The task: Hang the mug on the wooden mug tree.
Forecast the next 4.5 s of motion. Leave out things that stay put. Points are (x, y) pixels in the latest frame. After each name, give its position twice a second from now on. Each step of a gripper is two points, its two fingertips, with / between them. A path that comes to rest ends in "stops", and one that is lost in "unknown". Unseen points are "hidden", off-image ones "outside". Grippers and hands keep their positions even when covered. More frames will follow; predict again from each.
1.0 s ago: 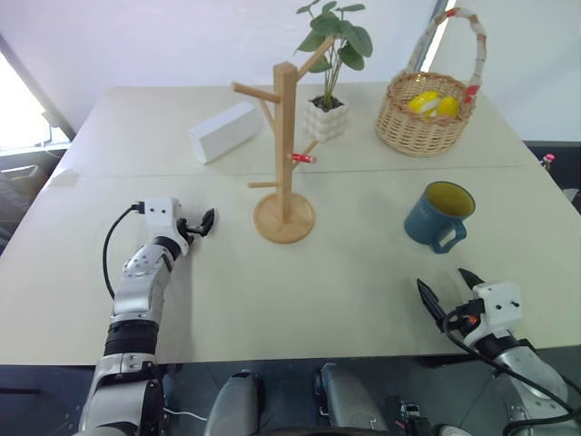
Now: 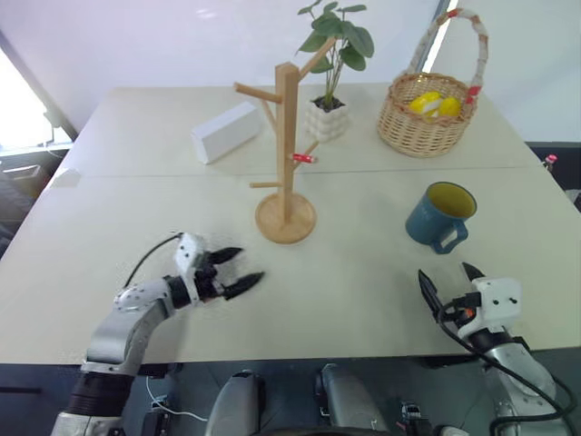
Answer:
blue mug with yellow interior: (439, 215) (440, 215) (441, 214) (429, 216) (348, 234) (314, 208) (297, 195) stops
left gripper: (242, 249)/(264, 272) (303, 248)/(319, 290) (308, 250)/(322, 293) (302, 248)/(317, 290) (270, 239)/(289, 274) (248, 218)/(271, 251) (232, 201)/(257, 233) (229, 194)/(255, 225) (213, 199)/(241, 222) (186, 207)/(218, 218)
right gripper: (418, 269)/(462, 263) (430, 244)/(479, 245) (449, 239)/(493, 243) (447, 229)/(462, 227) (365, 213)/(372, 206) (330, 177)/(334, 169) (308, 164)/(312, 156) (305, 159)/(313, 141) (335, 178)/(353, 153) (378, 203)/(399, 192)

